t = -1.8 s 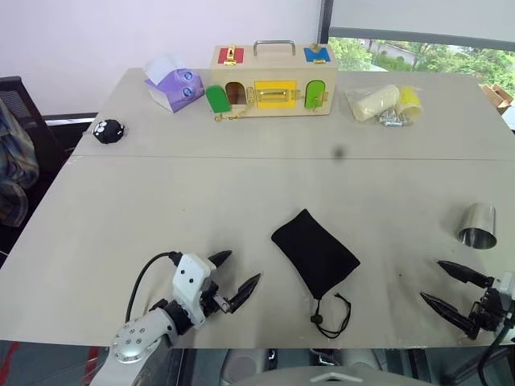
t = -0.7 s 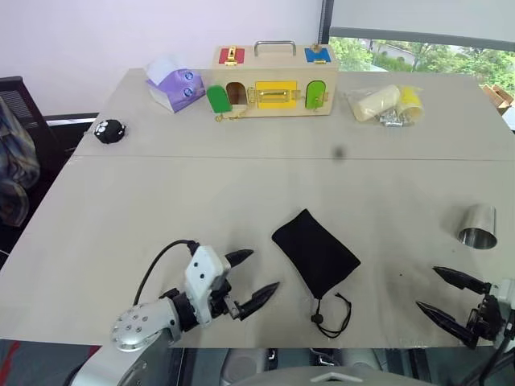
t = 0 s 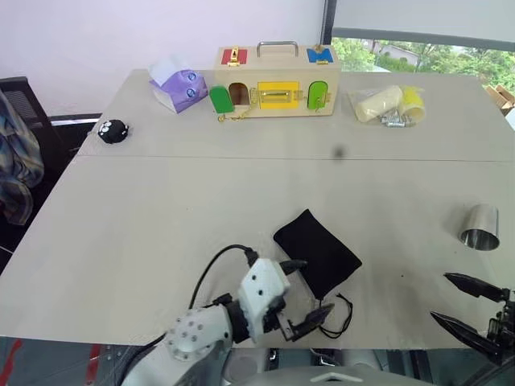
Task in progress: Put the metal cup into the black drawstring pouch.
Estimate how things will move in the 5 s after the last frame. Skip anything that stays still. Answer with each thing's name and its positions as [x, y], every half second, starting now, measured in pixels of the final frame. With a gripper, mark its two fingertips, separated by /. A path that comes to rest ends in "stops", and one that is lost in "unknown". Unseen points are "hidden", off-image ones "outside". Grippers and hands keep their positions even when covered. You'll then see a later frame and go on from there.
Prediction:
black drawstring pouch: [315, 253] [315, 253] [314, 249] [291, 228] [281, 221] [271, 213] [272, 205] [276, 201] [280, 195] [284, 194] [287, 192]
metal cup: [478, 226] [478, 226] [478, 226] [478, 226] [478, 226] [478, 226] [478, 226] [474, 224] [468, 220] [467, 221] [436, 225]
left gripper: [307, 263]/[335, 303] [309, 257]/[337, 297] [303, 248]/[334, 281] [293, 252]/[303, 257] [282, 243]/[290, 247] [272, 234]/[276, 237] [270, 218]/[274, 221] [273, 213]/[276, 216] [275, 206]/[278, 210] [280, 205]/[284, 209] [283, 203]/[286, 207]
right gripper: [443, 274]/[430, 312] [456, 269]/[443, 306] [468, 266]/[456, 304] [469, 256]/[455, 292] [447, 255]/[432, 290] [425, 255]/[408, 288] [415, 248]/[396, 281] [438, 248]/[425, 271] [478, 251]/[476, 258] [480, 225]/[473, 235] [444, 213]/[435, 225]

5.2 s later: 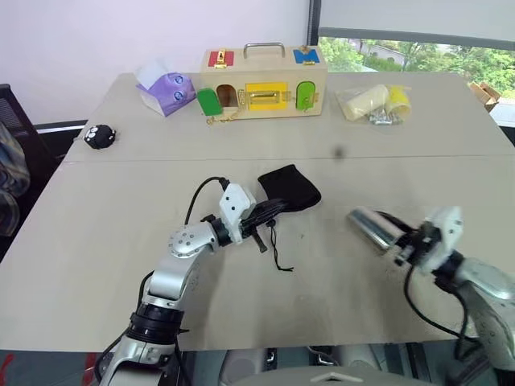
black drawstring pouch: [289, 190] [282, 184] [271, 175] [267, 168] [268, 159] [262, 142] [277, 140] [267, 145] [278, 155] [278, 159] [298, 172]
metal cup: [376, 228] [324, 207] [302, 195] [289, 179] [286, 165] [284, 156] [301, 151] hidden hidden hidden hidden
left gripper: [285, 199]/[288, 203] [284, 196]/[287, 201] [287, 193]/[291, 198] [289, 186]/[293, 191] [288, 175]/[292, 179] [287, 165]/[291, 168] [292, 162]/[296, 165] [291, 156]/[295, 160] [295, 162]/[299, 165] [303, 172]/[307, 176] [301, 162]/[306, 166]
right gripper: [376, 211]/[372, 225] [326, 194]/[321, 207] [306, 186]/[301, 196] [296, 172]/[290, 181] [295, 158]/[289, 167] [292, 149]/[286, 158] [310, 142]/[300, 154] [312, 131]/[288, 157] [314, 132]/[296, 165] [303, 135]/[296, 162] [311, 153]/[303, 176]

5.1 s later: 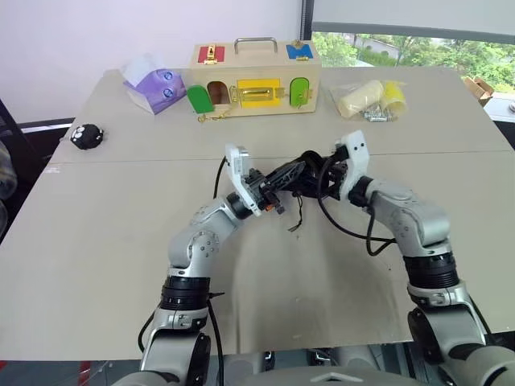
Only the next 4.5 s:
black drawstring pouch: [303, 175] [303, 168] [304, 167] [304, 164] [314, 154] [319, 147] [310, 151] [325, 165] [355, 188] [372, 201]
left gripper: [300, 159]/[306, 162] [294, 150]/[300, 152] [293, 149]/[300, 150] [294, 147]/[300, 148] [305, 132]/[317, 140] [309, 96]/[330, 115] [314, 101]/[327, 113] [294, 140]/[303, 149] [256, 185]/[270, 200] [234, 216]/[251, 232]
right gripper: [313, 158]/[304, 180] [349, 170]/[327, 185] [309, 199]/[290, 210] [309, 170]/[305, 175] [345, 47]/[342, 56] [316, 37]/[315, 48] outside outside outside [401, 214]/[386, 234]

